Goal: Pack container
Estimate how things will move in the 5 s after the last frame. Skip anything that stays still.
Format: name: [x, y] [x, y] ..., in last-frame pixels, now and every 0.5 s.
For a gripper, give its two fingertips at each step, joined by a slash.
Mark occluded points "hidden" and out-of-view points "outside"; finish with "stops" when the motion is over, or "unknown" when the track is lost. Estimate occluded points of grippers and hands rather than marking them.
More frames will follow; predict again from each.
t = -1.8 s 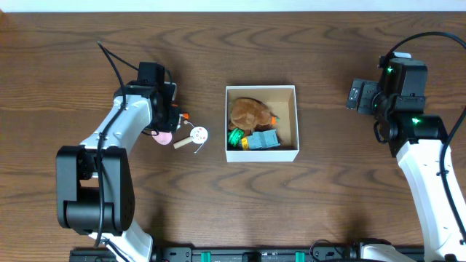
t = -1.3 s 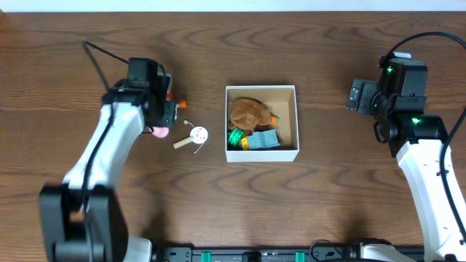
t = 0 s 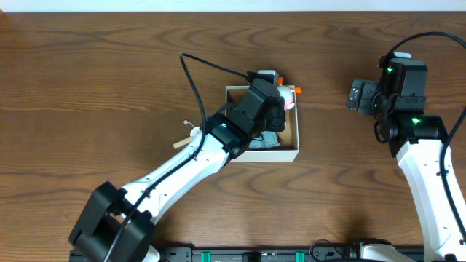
pink and white duck toy: [282, 102] [284, 103] [285, 105] [285, 109] [282, 122] stops
rattle drum with wooden handle: [194, 137] [194, 137] [194, 137] [194, 137] [194, 137] [194, 137] [194, 137] [194, 137] [194, 137] [193, 136] [195, 118]
robot's left gripper: [279, 105]/[280, 106] [279, 108]/[279, 108] [279, 108]/[279, 108] [283, 114]/[284, 114] [275, 113]/[293, 113] [249, 99]/[269, 102] [168, 118]/[192, 127] [164, 123]/[185, 143] [175, 133]/[191, 152] [183, 141]/[184, 142] [182, 130]/[183, 131]

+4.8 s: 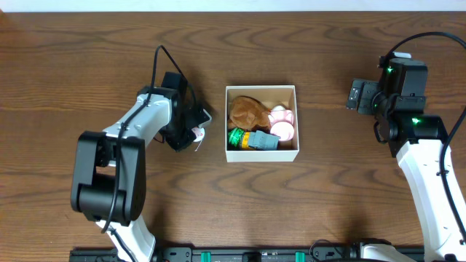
rattle drum with wooden handle: [191, 135] [200, 92] hidden hidden hidden [250, 129] stops
robot's left gripper: [182, 143]/[183, 144] [195, 104]/[196, 105] [256, 125]/[257, 127] [257, 133]/[258, 135] [248, 125]/[250, 140] [248, 101]/[257, 130] [240, 84]/[255, 114] [123, 68]/[162, 73] [111, 73]/[152, 74] stops

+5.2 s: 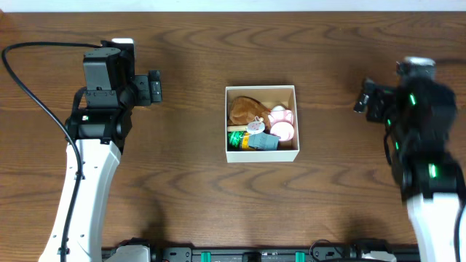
robot's left gripper: [111, 73]/[152, 74] [111, 73]/[152, 74] [111, 73]/[152, 74] [111, 73]/[152, 74] [111, 73]/[152, 74] [111, 73]/[152, 74] [111, 75]/[153, 76] [79, 115]/[132, 114] [75, 188]/[130, 186] [110, 144]/[153, 143] [117, 146]/[157, 145]
robot's right gripper: [367, 79]/[411, 86] [359, 128]/[400, 133] [350, 140]/[389, 144] [346, 145]/[383, 148] stops

